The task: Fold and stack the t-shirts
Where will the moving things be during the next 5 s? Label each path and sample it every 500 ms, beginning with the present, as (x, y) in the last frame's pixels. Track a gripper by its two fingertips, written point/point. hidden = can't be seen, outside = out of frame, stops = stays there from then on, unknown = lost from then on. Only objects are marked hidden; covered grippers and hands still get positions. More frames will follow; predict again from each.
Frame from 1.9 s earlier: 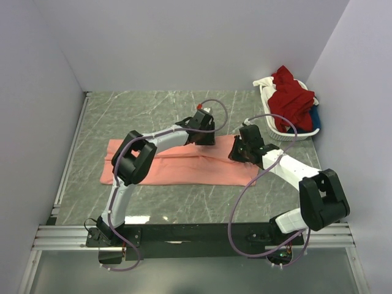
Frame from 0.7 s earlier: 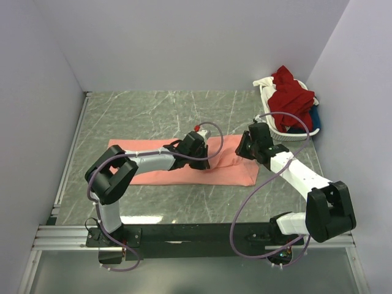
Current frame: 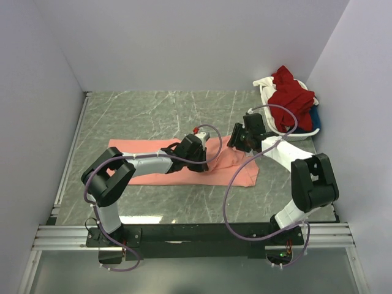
salmon pink t-shirt: (180, 161) (180, 161) (180, 162) (180, 162) (180, 162) (179, 162) (180, 166) (182, 171) stops
robot's left gripper: (208, 169)/(208, 169) (207, 170)/(207, 170) (204, 166)/(206, 167) (195, 165)/(202, 166) (180, 163)/(184, 163) (162, 172)/(165, 172) (166, 179)/(169, 178) (194, 185)/(199, 183) (195, 153)/(210, 151) (200, 131)/(216, 138) (205, 133)/(219, 141)
robot's right gripper: (228, 145)/(236, 147) (232, 151)/(232, 151) (233, 156)/(233, 156) (235, 174)/(236, 174) (233, 168)/(238, 170) (228, 160)/(233, 161) (219, 143)/(224, 144) (211, 127)/(216, 128) (218, 111)/(227, 114) (243, 122)/(251, 128) (245, 137)/(253, 142)

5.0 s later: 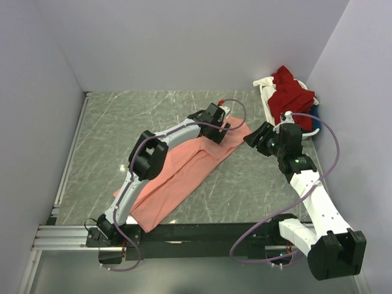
salmon pink t-shirt: (182, 172) (171, 160) (163, 154) (161, 153) (161, 153) (163, 152) (168, 151) (173, 155) stops
robot's left gripper: (205, 132)/(219, 140) (175, 121)/(190, 118) (157, 116)/(171, 107) (150, 112)/(165, 101) (139, 139)/(154, 128) (137, 147)/(151, 137) (152, 156)/(167, 147) (153, 180)/(164, 173) (144, 208)/(153, 202) (153, 222)/(159, 218) (160, 219)/(160, 219)
robot's right gripper: (245, 137)/(253, 142) (240, 140)/(249, 145) (224, 150)/(233, 153) (196, 186)/(204, 187) (179, 209)/(185, 209) (177, 212)/(179, 212) (198, 201)/(198, 201) (206, 211)/(206, 211) stops

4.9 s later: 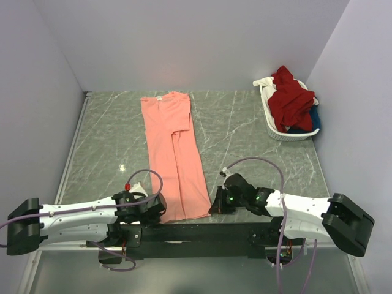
salmon pink t-shirt: (174, 157) (173, 152) (172, 144) (172, 137) stops
robot's left gripper: (159, 220)/(159, 220) (161, 213)/(161, 213) (159, 176)/(159, 176) (156, 147)/(156, 147) (155, 144)/(155, 144) (147, 141)/(155, 134) (163, 137)/(163, 137) (152, 142)/(152, 142) (152, 141)/(152, 141) (146, 132)/(148, 129) (158, 169)/(161, 167)
robot's right gripper: (209, 212)/(209, 212) (207, 208)/(207, 208) (196, 171)/(196, 171) (191, 142)/(191, 142) (193, 136)/(193, 136) (196, 131)/(201, 132) (181, 133)/(184, 134) (183, 137)/(186, 138) (192, 135)/(194, 136) (200, 130)/(203, 132) (198, 168)/(201, 169)

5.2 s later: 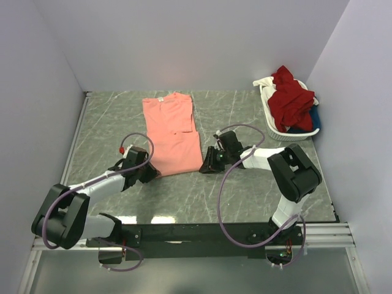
salmon pink t-shirt: (173, 135) (173, 135) (173, 135) (175, 138) (175, 139) (175, 140) (181, 148) (184, 152) (182, 143) (181, 135) (181, 130)
robot's left gripper: (157, 175)/(159, 172) (153, 171)/(156, 169) (151, 175)/(154, 172) (147, 183)/(153, 177) (151, 180)/(156, 175) (156, 178)/(156, 178) (159, 183)/(159, 183) (160, 185)/(160, 185) (159, 153)/(159, 153) (156, 121)/(156, 121) (153, 121)/(157, 117)
robot's right gripper: (200, 171)/(203, 171) (200, 167)/(203, 168) (197, 165)/(200, 166) (205, 170)/(209, 171) (203, 170)/(208, 172) (205, 172)/(205, 172) (215, 187)/(215, 187) (218, 179)/(218, 179) (207, 143)/(207, 143) (199, 113)/(199, 113) (200, 105)/(201, 106)

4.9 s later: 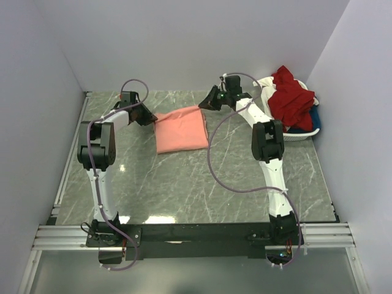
salmon pink t-shirt: (181, 130) (181, 130) (181, 130) (180, 130) (179, 130) (179, 129) (163, 126) (122, 117) (109, 114) stops
robot's left gripper: (155, 120)/(157, 118) (148, 112)/(152, 108) (163, 115)/(166, 113) (157, 116)/(162, 111) (152, 128)/(161, 121) (157, 139)/(162, 136) (140, 126)/(140, 126) (100, 120)/(100, 120) (89, 118)/(89, 118) (83, 118)/(91, 114) (92, 108)/(104, 99)
robot's right gripper: (199, 106)/(200, 107) (207, 104)/(210, 107) (192, 123)/(194, 124) (196, 127)/(199, 129) (198, 124)/(201, 126) (205, 115)/(210, 117) (218, 136)/(223, 138) (223, 148)/(229, 149) (223, 150)/(228, 151) (223, 150)/(230, 151) (221, 148)/(234, 150)

